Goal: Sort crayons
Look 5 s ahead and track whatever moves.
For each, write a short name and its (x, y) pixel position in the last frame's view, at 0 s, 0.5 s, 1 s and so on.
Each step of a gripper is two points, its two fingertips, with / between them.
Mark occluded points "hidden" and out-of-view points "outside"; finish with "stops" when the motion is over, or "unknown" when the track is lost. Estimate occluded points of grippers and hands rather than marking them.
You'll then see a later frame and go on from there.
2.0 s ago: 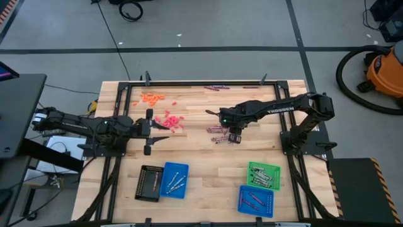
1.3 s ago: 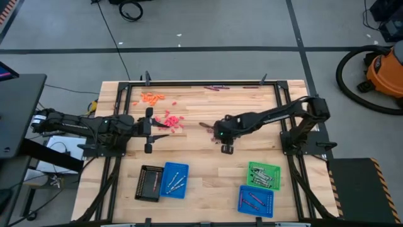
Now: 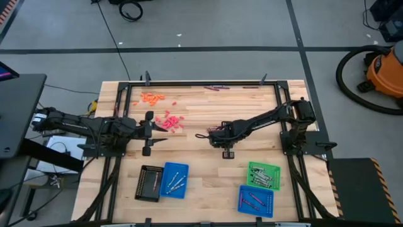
pink crayon: hidden hidden (194, 147) (185, 151) (182, 155) (183, 156) (185, 157) (193, 161) (202, 166) hidden hidden
robot's right gripper: (224, 144)/(224, 142) (214, 143)/(214, 141) (194, 149)/(194, 147) (183, 153)/(183, 151) (180, 157)/(180, 155) (182, 159)/(182, 157) (180, 157)/(181, 155) (179, 169)/(179, 167) (199, 170)/(199, 169) (233, 167)/(234, 166) (251, 177)/(252, 175)

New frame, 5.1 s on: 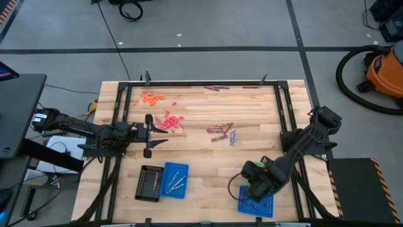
robot's left gripper: (169, 133)/(168, 140) (168, 133)/(168, 140) (168, 132)/(168, 139) (168, 132)/(168, 139) (168, 132)/(168, 139) (168, 132)/(168, 139) (168, 132)/(168, 139) (168, 126)/(169, 133) stops
robot's right gripper: (252, 179)/(252, 178) (252, 185)/(252, 184) (252, 185)/(253, 183) (253, 184)/(254, 182) (262, 179)/(263, 176) (262, 177)/(264, 175) (237, 158)/(239, 156) (234, 146)/(235, 144) (228, 139)/(230, 134) (219, 139)/(219, 133) (229, 131)/(229, 127)

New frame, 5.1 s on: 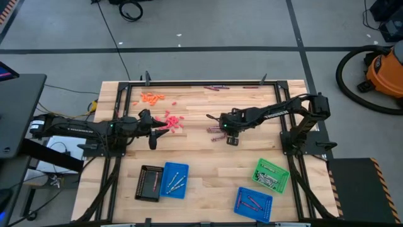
light pink crayon: (221, 126) (221, 126) (220, 126) (220, 126) (218, 125) (211, 121) (205, 120) (202, 123) (204, 134) (218, 156) hidden
robot's right gripper: (229, 131)/(229, 126) (224, 125)/(225, 121) (224, 127)/(225, 123) (222, 126)/(222, 125) (219, 125)/(220, 124) (214, 122)/(214, 121) (208, 121)/(208, 120) (204, 124)/(204, 122) (208, 136)/(208, 134) (221, 157)/(221, 155) (239, 178)/(240, 177)

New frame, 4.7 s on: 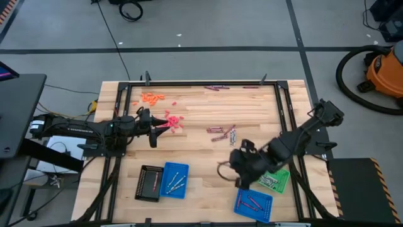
light pink crayon: (227, 165) hidden hidden hidden (192, 155) (184, 146) (182, 143) (183, 143) hidden hidden hidden
robot's left gripper: (168, 122)/(170, 127) (168, 119)/(170, 125) (168, 119)/(170, 125) (169, 144)/(166, 150) (172, 140)/(170, 150) (178, 137)/(176, 148) (185, 136)/(184, 145) (185, 141)/(185, 142) (171, 161)/(171, 162) (154, 176)/(154, 177) (153, 180)/(154, 183)
robot's right gripper: (231, 167)/(231, 166) (243, 181)/(244, 180) (246, 194)/(247, 193) (215, 174)/(216, 173) (196, 156)/(196, 155) (188, 147)/(188, 146) (186, 145)/(186, 143) (186, 147)/(187, 143) (199, 149)/(200, 142) stops

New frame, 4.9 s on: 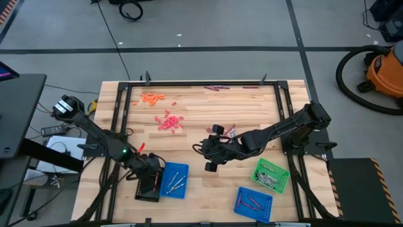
magenta crayon: (229, 131) (229, 131) hidden hidden hidden hidden hidden hidden (211, 129) (202, 129) (195, 131)
robot's left gripper: (153, 180)/(154, 182) (155, 180)/(155, 186) (166, 157)/(165, 164) (177, 133)/(177, 140) (184, 128)/(184, 135) (184, 126)/(184, 132) (184, 126)/(184, 132) (182, 127)/(182, 133) (184, 126)/(185, 133) (189, 126)/(190, 136) (191, 125)/(192, 134)
robot's right gripper: (199, 149)/(200, 143) (200, 148)/(202, 142) (205, 139)/(206, 133) (216, 133)/(217, 128) (230, 131)/(230, 126) (228, 133)/(228, 127) (229, 132)/(229, 128) (229, 129)/(229, 128) (221, 129)/(221, 127) (201, 132)/(201, 130) (193, 132)/(193, 131)

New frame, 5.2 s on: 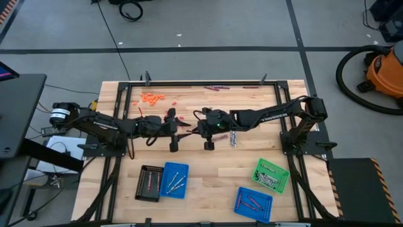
magenta crayon: (194, 131) (194, 130) (195, 129) (196, 129) (196, 129) (198, 131) (207, 145) (219, 163) (230, 180) (237, 195) (246, 204)
robot's left gripper: (191, 126)/(192, 133) (192, 128)/(192, 130) (192, 128)/(192, 129) (193, 128)/(193, 129) (194, 127)/(194, 129) (193, 126)/(194, 134) (188, 132)/(188, 142) (185, 142)/(184, 152) (184, 149)/(183, 158) stops
robot's right gripper: (193, 133)/(193, 132) (193, 133)/(193, 132) (196, 135)/(196, 129) (198, 134)/(198, 128) (197, 131)/(197, 127) (199, 132)/(199, 130) (211, 143)/(211, 142) (221, 163)/(221, 161) (234, 185)/(234, 183) (244, 202)/(245, 201) (252, 206)/(252, 205)

